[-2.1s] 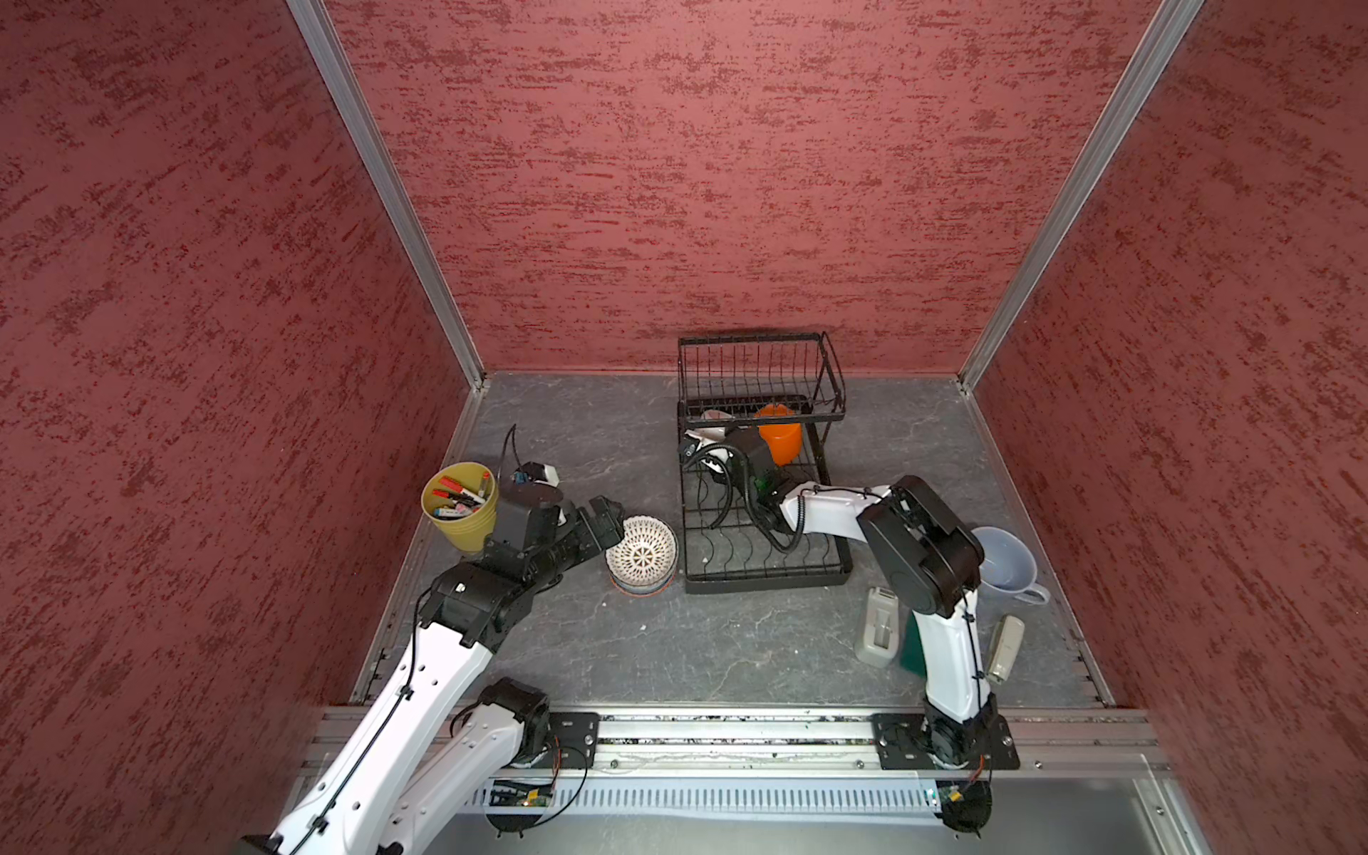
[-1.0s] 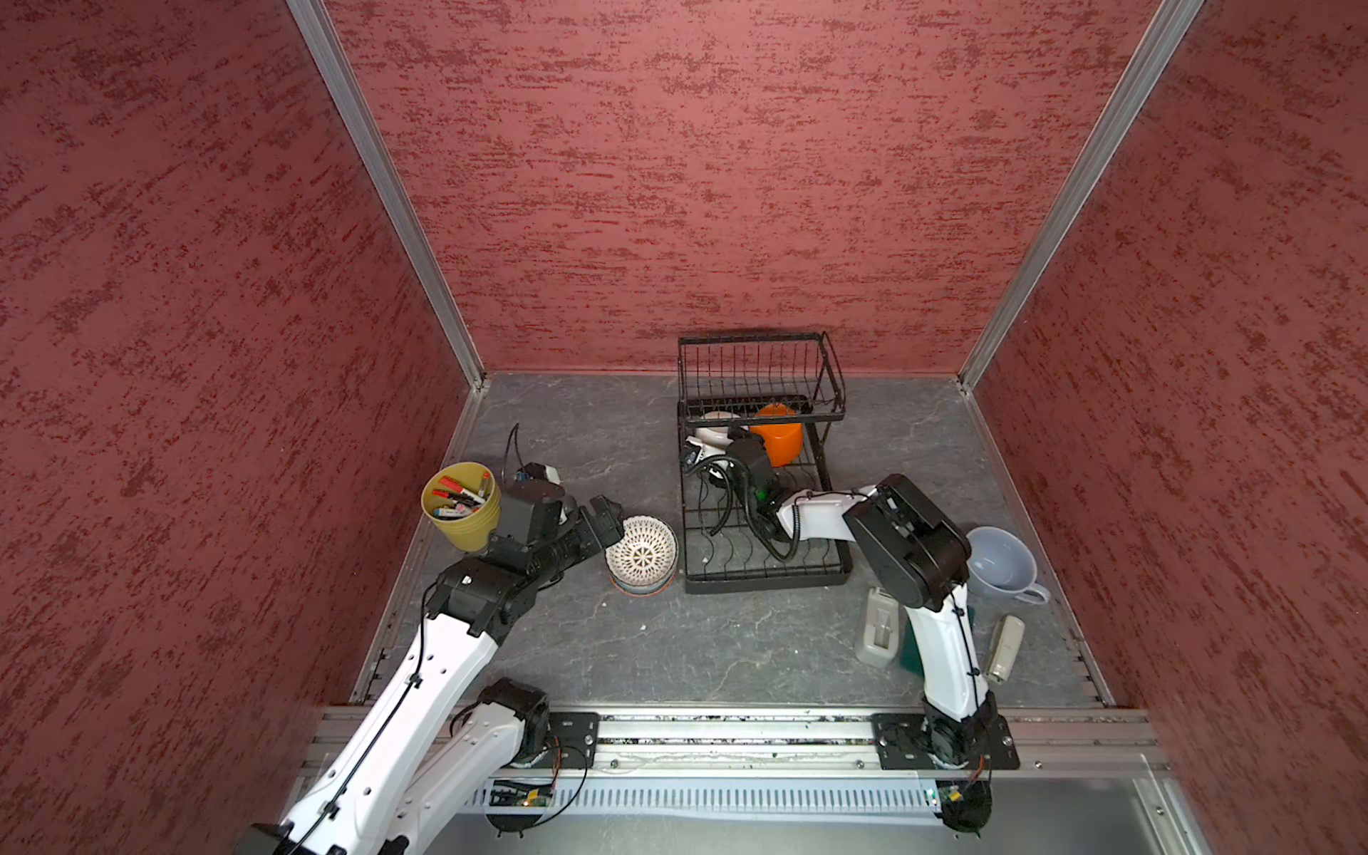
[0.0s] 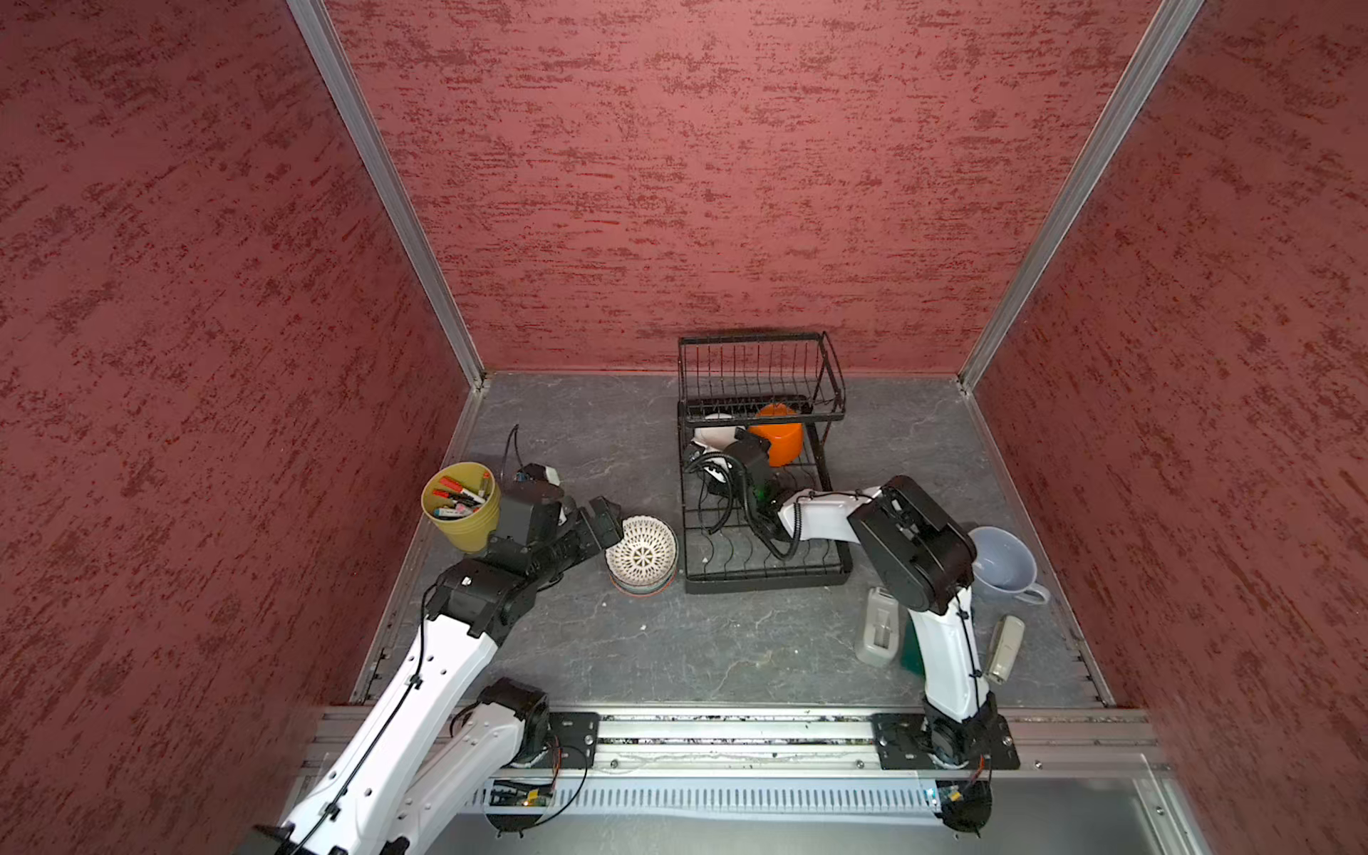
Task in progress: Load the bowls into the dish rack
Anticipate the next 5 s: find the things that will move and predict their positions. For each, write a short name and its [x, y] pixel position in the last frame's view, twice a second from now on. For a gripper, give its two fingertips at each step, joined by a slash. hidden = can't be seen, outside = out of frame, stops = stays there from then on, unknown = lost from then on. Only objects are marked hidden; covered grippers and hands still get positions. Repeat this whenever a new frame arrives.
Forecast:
robot's left gripper: [573, 535]/[620, 511] [573, 534]/[621, 510] [575, 533]/[622, 509] [572, 537]/[621, 513] [569, 544]/[620, 521] [577, 542]/[630, 523] [583, 539]/[639, 525] [582, 544]/[630, 536] [595, 549]/[628, 545] [602, 567]/[626, 564] [605, 568]/[622, 566]
robot's right gripper: [723, 465]/[743, 429] [723, 472]/[744, 435] [717, 467]/[742, 430] [721, 488]/[753, 454] [725, 481]/[768, 459] [741, 496]/[788, 485] [772, 471]/[817, 472] [766, 485]/[808, 486] [760, 491]/[801, 491] stops

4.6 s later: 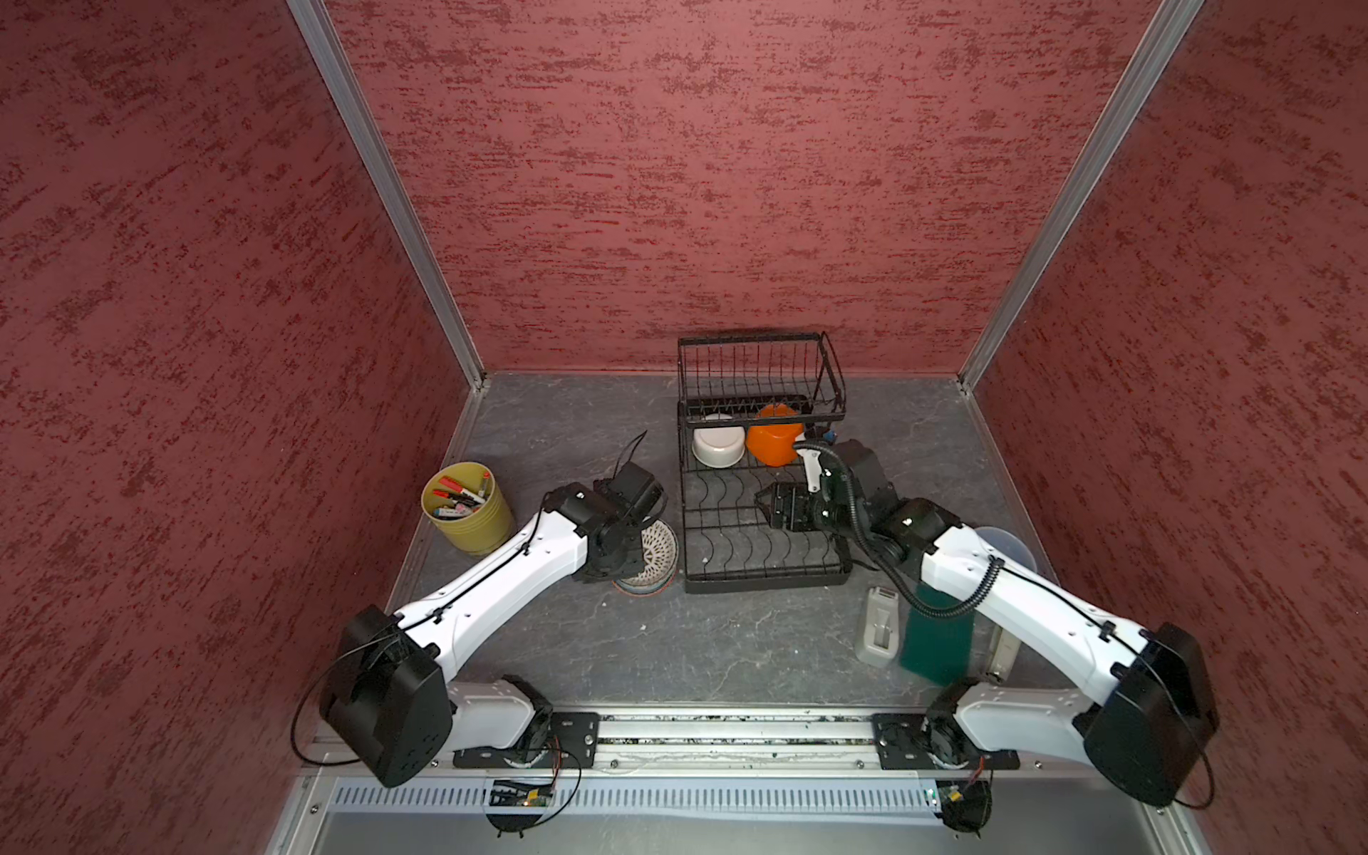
robot's left gripper: [603, 569]/[624, 566] [606, 567]/[622, 565] [608, 568]/[618, 566] [612, 555]/[614, 555] [611, 553]/[614, 552] stops
robot's right gripper: [757, 497]/[796, 497] [755, 500]/[795, 499] [755, 500]/[794, 499] [753, 501]/[792, 500] [751, 505]/[790, 503] [748, 507]/[784, 503] [719, 509]/[746, 500] [687, 533]/[711, 522] [680, 535]/[698, 527] [675, 532]/[687, 527] [675, 530]/[678, 529]

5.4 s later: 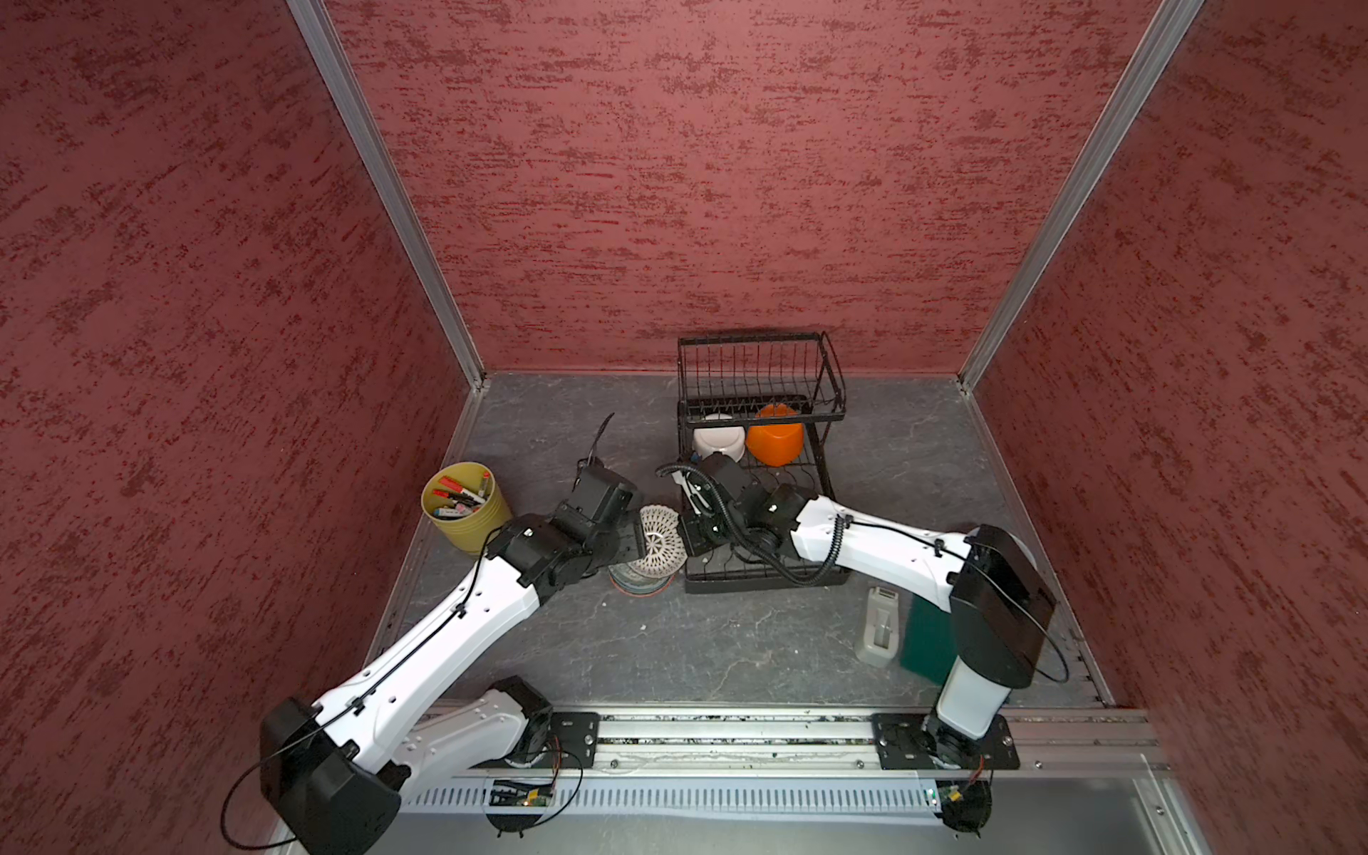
white bowl with brown lattice pattern: [656, 541] [678, 519] [724, 509] [767, 496] [780, 483] [783, 478] [786, 474] [789, 468] stops
robot's left gripper: [602, 538]/[640, 532] [605, 523]/[659, 513] stops
robot's right gripper: [678, 530]/[681, 529] [700, 509]/[703, 507] [760, 498]/[763, 497] [803, 482]/[807, 481] [812, 479]/[815, 477] [816, 471]/[819, 470] [817, 463]/[820, 462] stops

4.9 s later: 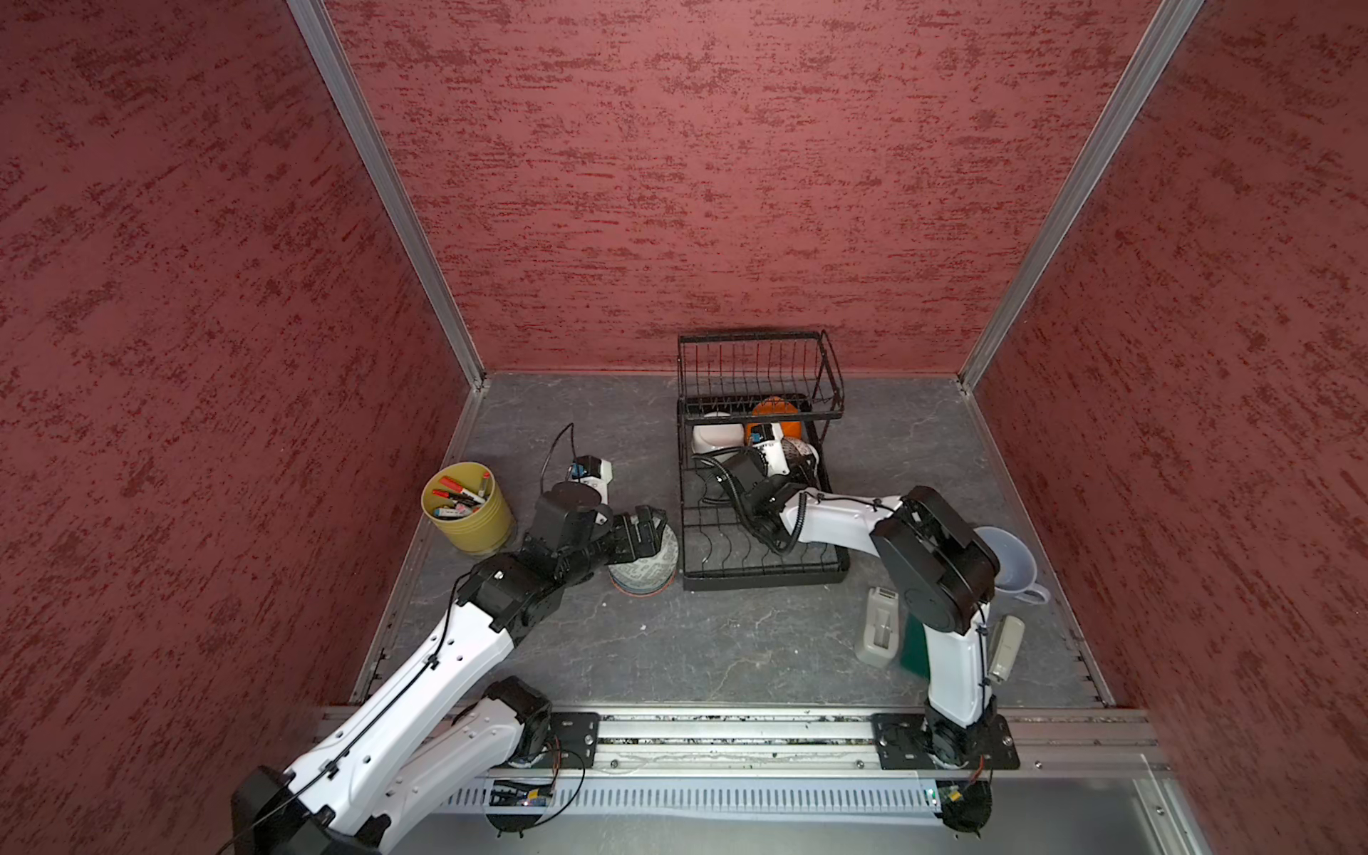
robot's left gripper: [615, 523]/[665, 516] [614, 526]/[664, 519] [614, 528]/[664, 520] [614, 528]/[663, 520] [614, 528]/[663, 521] [614, 528]/[663, 521] [612, 531]/[662, 523] [605, 539]/[656, 529] [597, 540]/[651, 529] [594, 543]/[643, 534] [598, 542]/[635, 536]
robot's right gripper: [813, 459]/[815, 458] [808, 461]/[810, 460] [802, 460]/[804, 460] [798, 461]/[801, 460] [790, 465]/[798, 462] [779, 473]/[802, 463] [768, 471]/[805, 460] [764, 481]/[807, 470] [754, 501]/[800, 490] [723, 515]/[763, 501] [713, 520]/[750, 505]

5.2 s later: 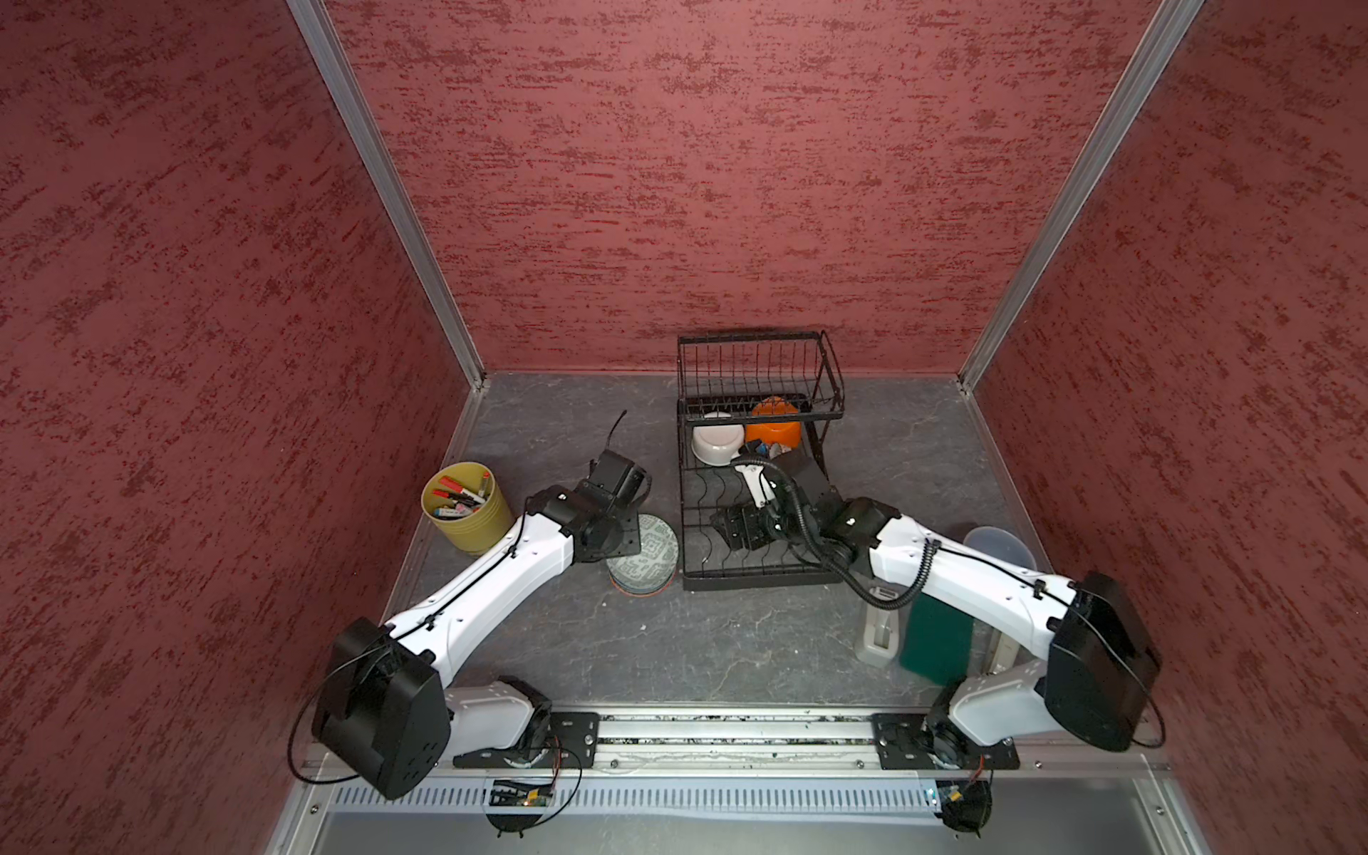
grey-green patterned bowl: [643, 554] [643, 554] [643, 554] [646, 548] [647, 546] [649, 543] [658, 535] [669, 533] [679, 531] [689, 529] [694, 529]
robot's left gripper: [602, 541]/[631, 538] [606, 541]/[623, 539] [607, 541]/[616, 540] [611, 540]/[613, 540] [610, 539]/[613, 539] [613, 538]/[615, 537] [619, 530]/[622, 530] [633, 527]/[636, 527] [642, 521]/[645, 521] [651, 519]/[654, 519] [659, 522]/[661, 523]
robot's right gripper: [711, 522]/[747, 507] [710, 528]/[746, 513] [710, 528]/[746, 514] [709, 531]/[744, 517] [708, 532]/[744, 518] [707, 534]/[743, 520] [701, 526]/[734, 513] [698, 519]/[722, 510] stops

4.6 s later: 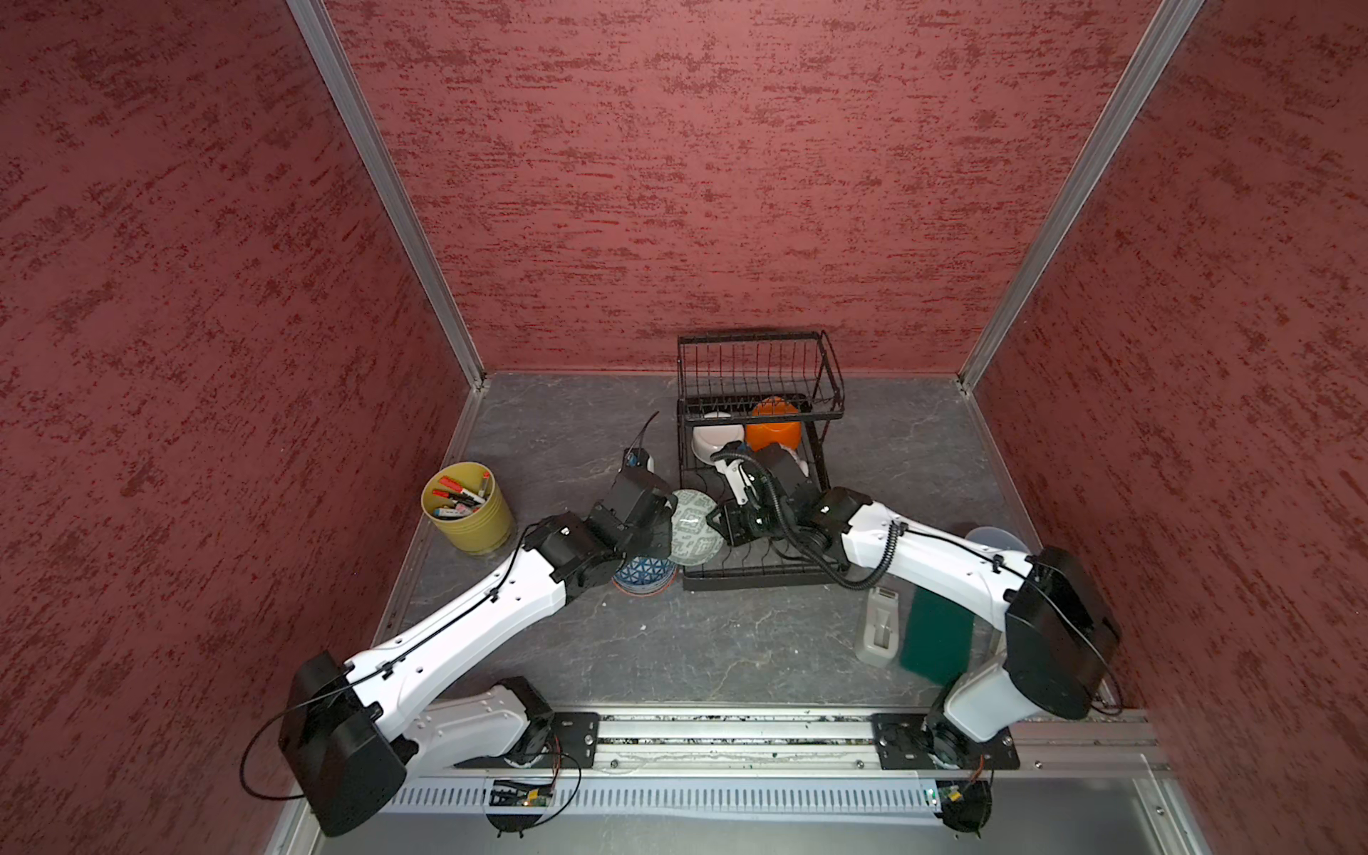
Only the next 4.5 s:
grey-green patterned bowl: [690, 528] [695, 530] [695, 530] [698, 529] [706, 528] [723, 506] [740, 493] hidden hidden [740, 464]
robot's left gripper: [654, 520]/[657, 520] [659, 522]/[661, 522] [657, 522]/[659, 522] [645, 512]/[679, 512] [633, 510]/[689, 510] [626, 512]/[681, 512] [619, 512]/[674, 510] [614, 513]/[669, 510] stops
robot's right gripper: [707, 520]/[715, 518] [713, 517]/[719, 515] [714, 519]/[716, 518] [723, 518]/[725, 517] [727, 515]/[729, 515] [751, 494]/[754, 494] [777, 476]/[779, 475] [764, 477]/[767, 476] [765, 461]/[767, 460] [761, 447]/[762, 446]

